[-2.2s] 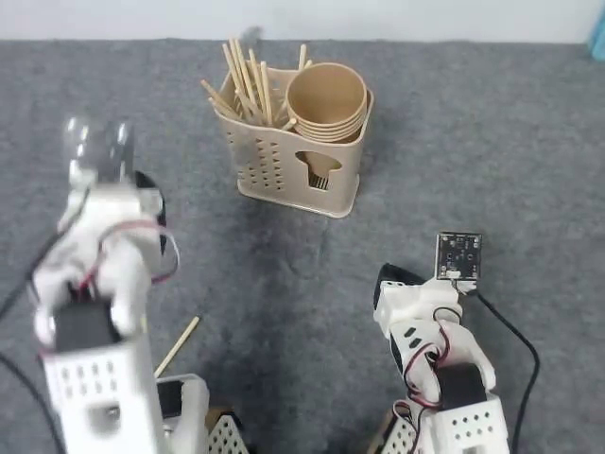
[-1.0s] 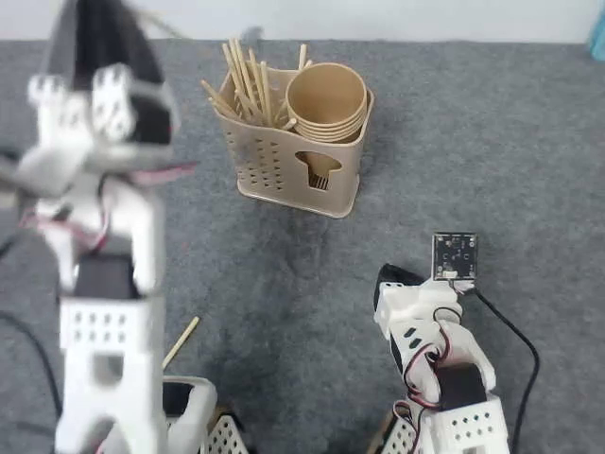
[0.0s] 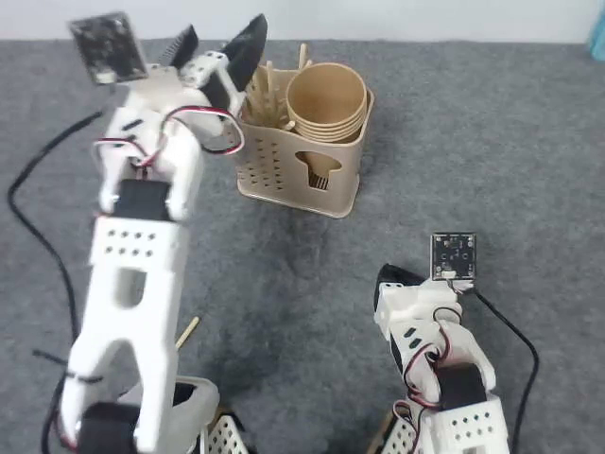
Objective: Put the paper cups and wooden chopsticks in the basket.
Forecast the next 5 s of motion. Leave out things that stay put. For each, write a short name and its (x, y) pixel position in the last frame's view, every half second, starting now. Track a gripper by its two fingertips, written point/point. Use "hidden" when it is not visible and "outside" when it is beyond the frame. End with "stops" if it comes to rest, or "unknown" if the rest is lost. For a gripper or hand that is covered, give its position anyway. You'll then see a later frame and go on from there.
wooden chopstick: (155, 374) (155, 374) (155, 374) (155, 374) (154, 373) (146, 366) (129, 345) (147, 337) stops
left gripper: (192, 26)/(263, 14) (118, 128)/(201, 109) (128, 263)/(209, 263) (139, 320)/(207, 329) (164, 332)/(205, 338) (167, 317)/(178, 319) (141, 266)/(150, 266) (122, 234)/(136, 234) (140, 287)/(167, 288) (147, 309)/(165, 312) (154, 314)/(163, 316)

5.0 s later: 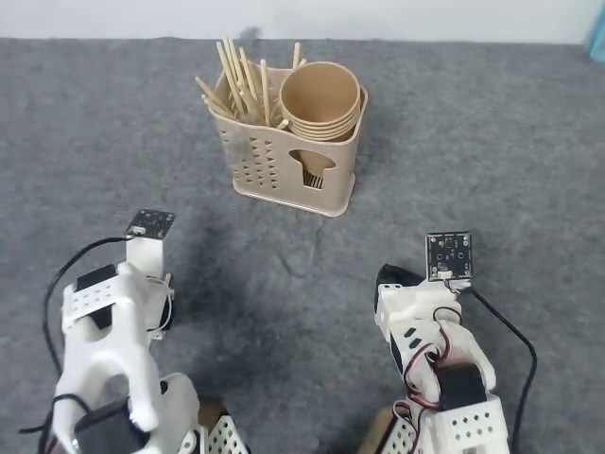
wooden chopstick: (145, 340) (102, 329) (68, 323) hidden (78, 183) (97, 146) (156, 58) (218, 43) (229, 81) (239, 104) (239, 104)
left gripper: (154, 314)/(163, 316) (107, 291)/(115, 293) (66, 280)/(75, 281) (28, 201)/(37, 199) (52, 145)/(60, 141) (73, 119)/(83, 113) (133, 39)/(144, 36) (183, 6)/(195, 4) (179, 28)/(209, 23) (160, 62)/(237, 58) (139, 142)/(175, 137)
right gripper: (383, 270)/(389, 265) (383, 270)/(389, 265) (383, 270)/(389, 265) (383, 270)/(389, 265) (383, 270)/(389, 265) (383, 270)/(389, 265) (383, 270)/(389, 265) (383, 270)/(389, 265) (383, 270)/(389, 265) (383, 270)/(389, 265) (404, 272)/(410, 267)

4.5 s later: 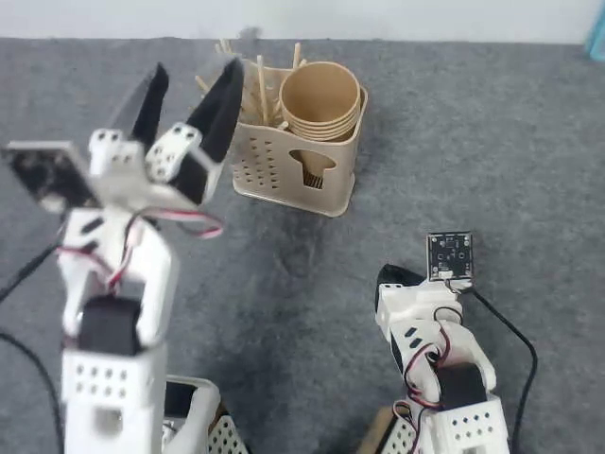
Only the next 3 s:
left gripper: (160, 62)/(237, 58) (139, 142)/(175, 137) (139, 212)/(149, 208) (171, 270)/(180, 266) (169, 290)/(178, 288) stops
right gripper: (383, 270)/(389, 265) (404, 272)/(410, 267) (415, 285)/(421, 280) (412, 313)/(419, 309) stops

